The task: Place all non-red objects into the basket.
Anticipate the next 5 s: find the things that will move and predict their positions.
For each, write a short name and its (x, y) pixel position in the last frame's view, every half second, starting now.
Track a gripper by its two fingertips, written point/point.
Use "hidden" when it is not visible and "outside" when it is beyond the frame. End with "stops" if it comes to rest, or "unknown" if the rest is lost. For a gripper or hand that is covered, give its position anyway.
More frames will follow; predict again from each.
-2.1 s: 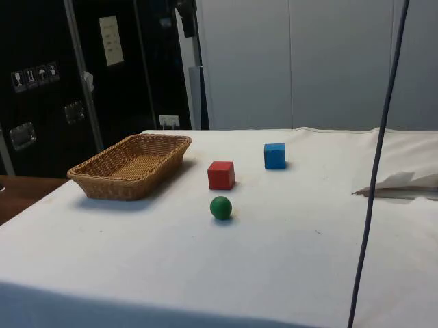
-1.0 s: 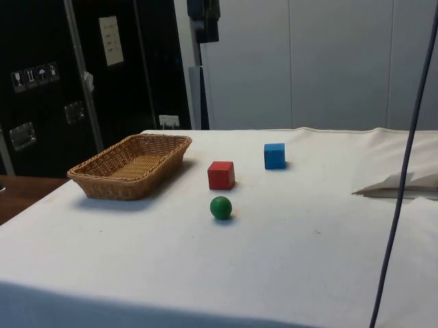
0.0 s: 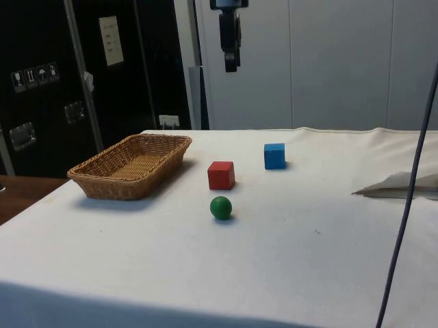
black robot gripper: (231, 71)/(235, 66) (244, 88)/(245, 82) (251, 99)/(251, 92) (257, 110)/(257, 103) (264, 121)/(263, 113) (268, 127)/(268, 119) (272, 133)/(273, 125) (273, 140)/(274, 131) (273, 147)/(274, 138) (272, 154)/(274, 144) (272, 159)/(273, 150)

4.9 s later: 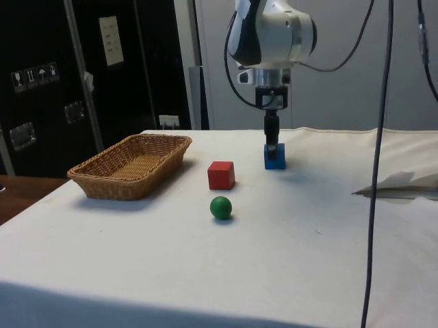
blue cube: (274, 156) (275, 158) (270, 153) (260, 139) (245, 125) (232, 117) (221, 112) (208, 111) (189, 112) (165, 116) (141, 125)
black robot gripper: (272, 159)/(273, 149) (271, 161)/(273, 154) (266, 156)/(268, 150) (255, 142)/(257, 136) (239, 128)/(243, 123) (226, 120)/(231, 115) (215, 115)/(221, 110) (201, 114)/(207, 109) (181, 115)/(189, 110) (157, 121)/(166, 116) (133, 130)/(143, 124)

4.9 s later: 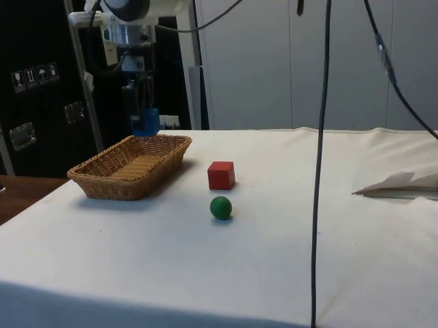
blue cube: (145, 122) (125, 136) (124, 155) (124, 168) (124, 169) stops
black robot gripper: (137, 127)/(146, 122) (116, 141)/(127, 135) (115, 161)/(127, 154) (115, 169)/(127, 161) (115, 159)/(129, 150) (114, 149)/(131, 140) (119, 131)/(137, 123) (131, 113)/(147, 105) (145, 100)/(159, 93) (161, 95)/(173, 87) (179, 102)/(188, 93)

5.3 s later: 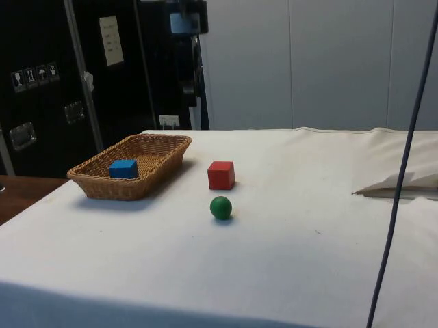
green ball: (221, 208) (221, 208) (221, 208) (221, 208) (221, 208) (221, 208) (221, 208) (221, 210) (214, 189) (206, 163) (189, 136)
black robot gripper: (190, 106)/(197, 96) (204, 136)/(207, 123) (208, 161)/(211, 146) (211, 180)/(214, 163) (214, 197)/(216, 179) (216, 215)/(219, 195) (216, 222)/(219, 203) (215, 222)/(219, 209) (208, 200)/(213, 189) (199, 173)/(205, 164) (180, 145)/(188, 138)

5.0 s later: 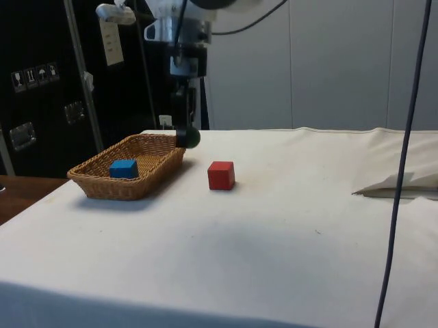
green ball: (190, 137) (175, 119) (162, 108) (157, 110) (155, 113) (155, 125) (155, 135) (157, 145) (161, 155) stops
black robot gripper: (181, 146)/(189, 139) (166, 127)/(175, 121) (153, 116)/(162, 110) (148, 117)/(158, 112) (147, 121)/(157, 115) (148, 134)/(157, 127) (148, 144)/(156, 137) (150, 152)/(158, 144) (152, 161)/(161, 151) (153, 154)/(162, 145) (158, 134)/(167, 126)

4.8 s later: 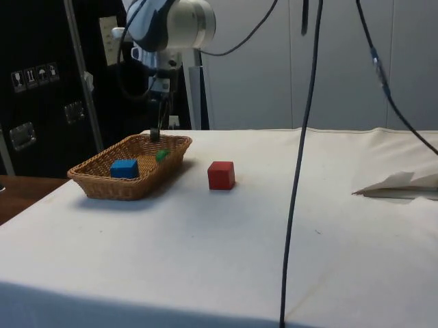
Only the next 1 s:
black robot gripper: (155, 141)/(164, 133) (165, 120)/(174, 113) (181, 107)/(189, 101)

